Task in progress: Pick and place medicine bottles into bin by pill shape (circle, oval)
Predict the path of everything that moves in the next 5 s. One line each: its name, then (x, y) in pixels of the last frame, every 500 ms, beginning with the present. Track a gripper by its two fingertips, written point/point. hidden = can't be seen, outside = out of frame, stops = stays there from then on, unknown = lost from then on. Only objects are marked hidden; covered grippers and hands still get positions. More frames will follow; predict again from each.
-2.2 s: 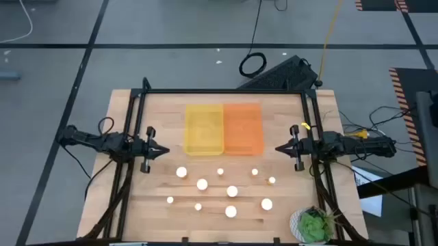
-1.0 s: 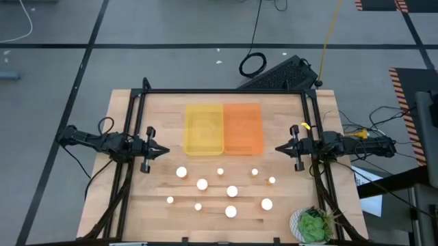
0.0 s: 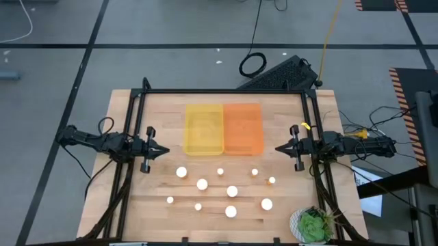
robot's left gripper: (170, 150)/(170, 152) (170, 150)/(170, 152) (170, 150)/(170, 152) (170, 150)/(170, 152) (170, 150)/(170, 152) (170, 150)/(170, 152) (170, 150)/(170, 152) (161, 142)/(161, 143) (159, 134)/(158, 135) (173, 145)/(172, 146) (191, 154)/(190, 155)
robot's right gripper: (276, 149)/(276, 149) (276, 149)/(276, 149) (276, 148)/(276, 148) (280, 144)/(280, 144) (282, 136)/(282, 136) (277, 132)/(277, 132) (273, 134)/(273, 134) (273, 134)/(273, 134) (270, 138)/(270, 138) (265, 142)/(265, 142) (267, 156)/(267, 156)

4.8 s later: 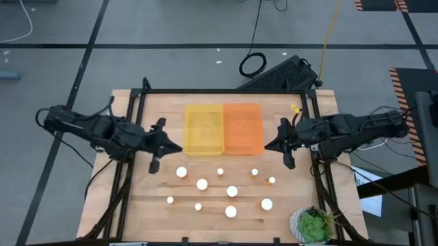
robot's left gripper: (184, 149)/(184, 151) (193, 156)/(192, 157) stops
robot's right gripper: (266, 148)/(266, 148) (266, 165)/(266, 165) (257, 173)/(258, 170) (254, 176)/(255, 165) (250, 175)/(251, 165) (252, 175)/(253, 164) (253, 175)/(254, 164) (253, 174)/(255, 165) (253, 174)/(254, 167) (253, 173)/(253, 168) (250, 174)/(251, 169)

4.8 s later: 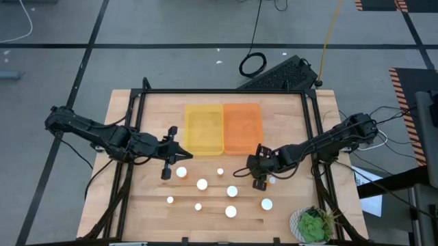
small white-capped pill bottle: hidden (244, 166) (243, 151) (244, 128) hidden hidden hidden hidden hidden hidden (253, 119)
robot's right gripper: (251, 173)/(252, 168) (245, 171)/(246, 166) (239, 154)/(240, 149) (242, 132)/(244, 128) (247, 113)/(250, 109) (251, 112)/(254, 109) (253, 113)/(257, 109) (253, 114)/(256, 110) (252, 114)/(257, 110) (250, 114)/(255, 110) (250, 118)/(254, 112)

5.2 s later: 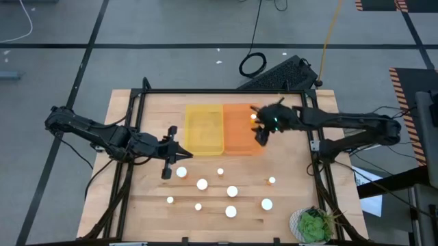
robot's left gripper: (193, 155)/(193, 156) (197, 161)/(197, 163) (194, 174)/(194, 182) (173, 188)/(174, 196) (165, 190)/(166, 197) (165, 192)/(164, 200) (167, 195)/(166, 202) (171, 198)/(170, 205) (175, 197)/(175, 205) (177, 198)/(176, 202) (183, 194)/(183, 199)
robot's right gripper: (252, 129)/(256, 123) (256, 157)/(258, 149) (259, 171)/(259, 162) (261, 176)/(260, 167) (262, 181)/(261, 171) (261, 177)/(259, 167) (260, 177)/(259, 167) (259, 178)/(258, 168) (259, 178)/(258, 168) (257, 178)/(256, 168) (231, 170)/(232, 161)

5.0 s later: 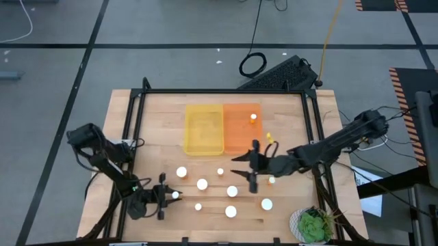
small white-capped pill bottle: (176, 195) (183, 192) (189, 189) (190, 189) (192, 187) (192, 188) (192, 188) (192, 189) (194, 190) (206, 171) (221, 148)
robot's left gripper: (183, 194)/(183, 199) (190, 185)/(190, 190) (194, 188)/(195, 193) (195, 187)/(195, 192) (196, 186)/(196, 191) (196, 187)/(196, 192) (196, 187)/(196, 192) (195, 187)/(196, 194) (195, 184)/(196, 197) (193, 186)/(194, 199) (192, 188)/(193, 201)
robot's right gripper: (231, 170)/(232, 161) (200, 193)/(200, 183) (193, 197)/(192, 185) (191, 195)/(191, 181) (192, 193)/(191, 179) (191, 195)/(189, 183) (191, 193)/(190, 186) (191, 192)/(190, 186) (193, 192)/(192, 186) (202, 190)/(201, 184) (217, 165)/(217, 159)

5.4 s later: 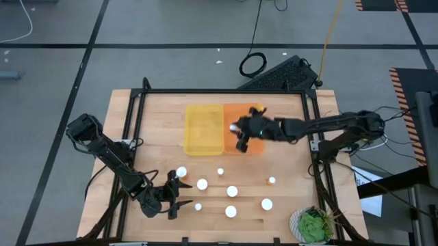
small white-capped pill bottle: (233, 129) (235, 115) (235, 118) (238, 118) stops
robot's right gripper: (230, 129)/(232, 124) (231, 116)/(233, 112) (232, 118)/(234, 114) (235, 119)/(238, 115) (235, 120)/(239, 114) (240, 123)/(243, 116) (252, 152)/(253, 143) (264, 176)/(264, 167) (273, 184)/(275, 174) (274, 185)/(275, 176) (271, 183)/(273, 173)

